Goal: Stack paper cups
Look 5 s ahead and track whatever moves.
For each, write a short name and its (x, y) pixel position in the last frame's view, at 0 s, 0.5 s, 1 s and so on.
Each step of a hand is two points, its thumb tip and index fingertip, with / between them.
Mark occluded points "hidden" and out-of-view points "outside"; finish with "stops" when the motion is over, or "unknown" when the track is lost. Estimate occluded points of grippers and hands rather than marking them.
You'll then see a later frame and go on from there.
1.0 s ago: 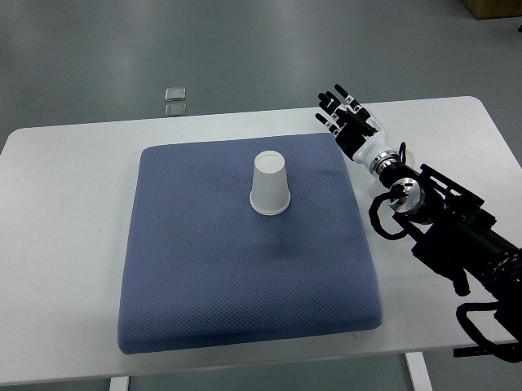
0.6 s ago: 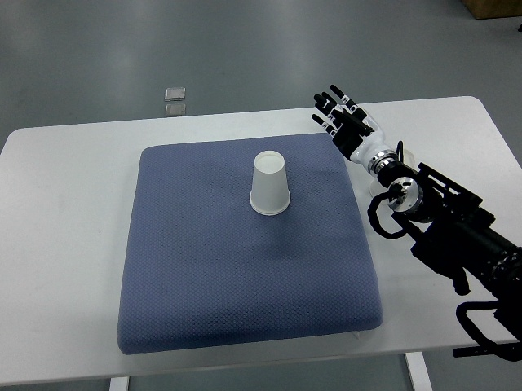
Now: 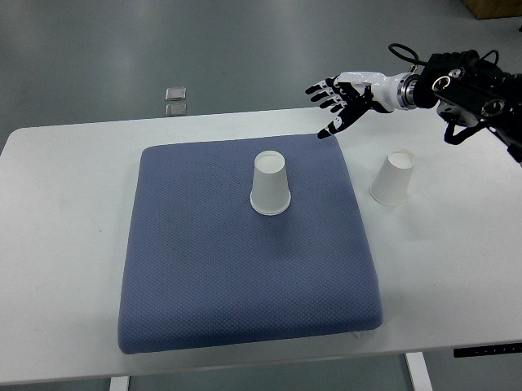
white paper cup: (393, 178) (393, 178) (393, 178) (393, 178) (393, 178) (393, 178) (397, 130) (356, 122) (304, 123) (263, 126) (269, 134)
five-fingered robot hand: (319, 136)/(307, 92) (409, 128)/(365, 95) (410, 130)/(371, 94) (403, 165)/(371, 128) (404, 182)/(375, 147) (400, 183)/(380, 163) (403, 131)/(384, 115) (361, 122)/(340, 108) (307, 124)/(285, 110) (264, 126)/(241, 113) (272, 134)/(249, 121)

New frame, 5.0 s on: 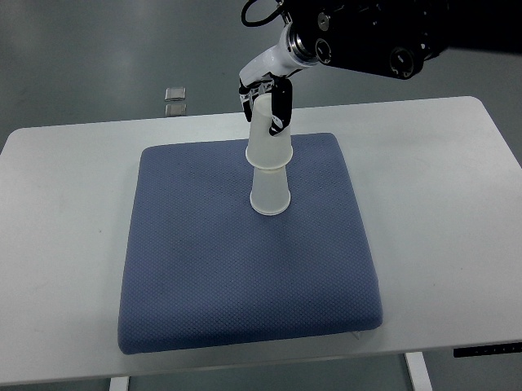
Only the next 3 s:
white paper cup: (269, 134) (269, 138) (274, 143) (272, 157) (270, 180) stops
five-fingered robot hand: (272, 134)/(249, 121) (272, 139)/(249, 126) (277, 144)/(256, 130) (280, 152)/(255, 131) (283, 163)/(253, 135) (263, 100)/(251, 67) (285, 38)/(297, 7)

